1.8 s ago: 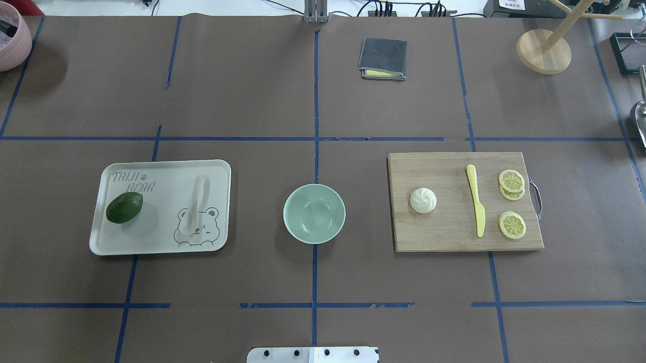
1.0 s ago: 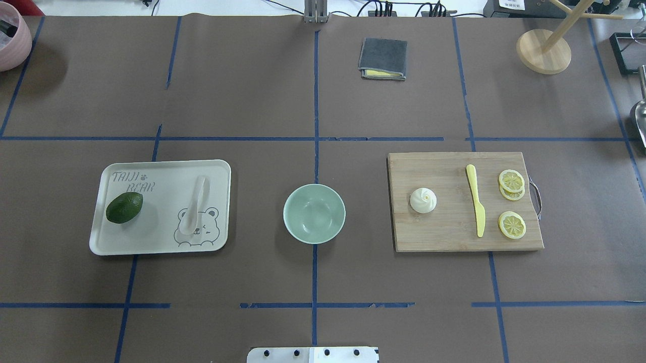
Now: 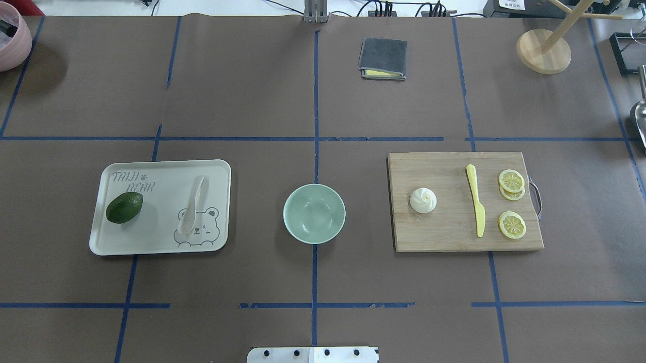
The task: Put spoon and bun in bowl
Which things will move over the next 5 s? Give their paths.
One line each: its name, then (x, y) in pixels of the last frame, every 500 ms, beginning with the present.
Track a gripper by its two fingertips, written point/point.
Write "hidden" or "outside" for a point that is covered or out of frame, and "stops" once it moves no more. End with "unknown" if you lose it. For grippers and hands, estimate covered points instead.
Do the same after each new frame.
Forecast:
white ceramic spoon: (192, 207) (192, 207) (192, 207) (192, 207) (192, 207) (192, 207) (201, 204) (221, 198) (242, 191) (294, 202) (306, 203)
robot's left gripper: outside (83, 105)/(116, 120) (141, 146)/(177, 157) (169, 179)/(205, 185) (177, 191)/(210, 196) (179, 196)/(212, 201) (191, 197)/(202, 199) (199, 194)/(206, 195) (238, 183)/(246, 182) (290, 195)/(297, 193) (292, 203)/(306, 199)

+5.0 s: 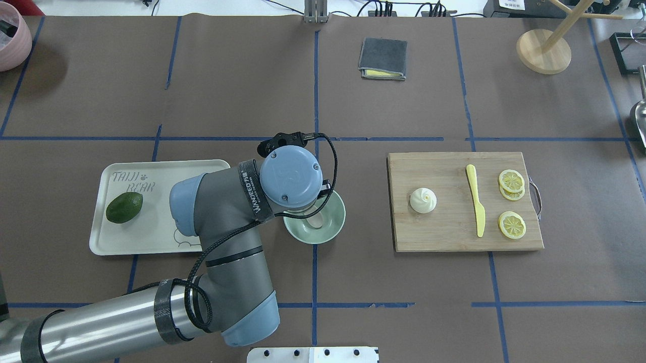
white steamed bun: (423, 200) (423, 200) (423, 200) (423, 200) (423, 200) (423, 200) (423, 200) (423, 200) (422, 200) (384, 209) (346, 219)
robot's left gripper: (293, 203)/(305, 199) (268, 198)/(306, 199) (200, 144)/(241, 158) (68, 99)/(109, 111) outside outside outside outside stops
robot's right gripper: outside outside (634, 112)/outside (585, 120)/(617, 110) (506, 117)/(539, 109) (441, 130)/(478, 123) (412, 171)/(449, 161) (408, 194)/(435, 185) (415, 198)/(424, 196) (389, 190)/(393, 189) (326, 197)/(329, 196)

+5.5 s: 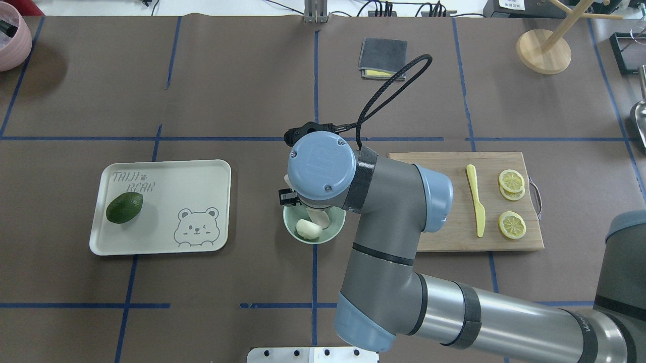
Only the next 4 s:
robot's right gripper: (306, 202)/(328, 199) (300, 181)/(343, 174) (303, 173)/(345, 164) (320, 166)/(362, 157) (417, 105)/(458, 94) (570, 92)/(608, 74) outside outside outside

